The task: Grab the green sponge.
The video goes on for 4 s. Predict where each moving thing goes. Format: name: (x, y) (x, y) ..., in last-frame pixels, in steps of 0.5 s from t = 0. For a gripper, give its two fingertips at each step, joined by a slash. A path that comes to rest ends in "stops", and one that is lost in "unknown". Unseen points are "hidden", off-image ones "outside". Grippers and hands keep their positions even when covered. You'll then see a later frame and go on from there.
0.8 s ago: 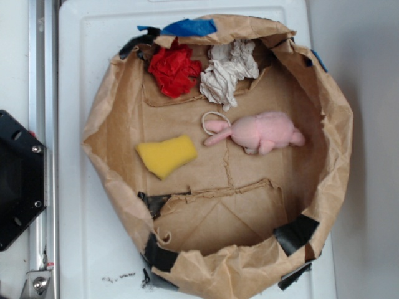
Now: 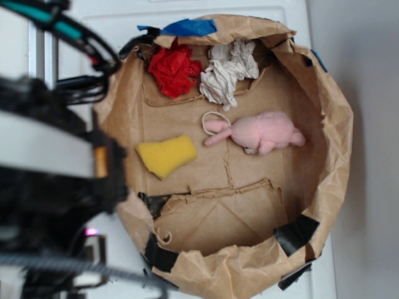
yellow-green sponge: (166, 156) hidden hidden hidden hidden hidden hidden hidden (211, 142)
robot's right gripper: (95, 141)/(100, 233) (150, 120)/(155, 194) (168, 122)/(176, 181) (162, 139)/(172, 191) (163, 139)/(176, 190) (164, 146)/(172, 178) (166, 156)/(170, 175) (153, 155)/(157, 171) (209, 133)/(214, 151)

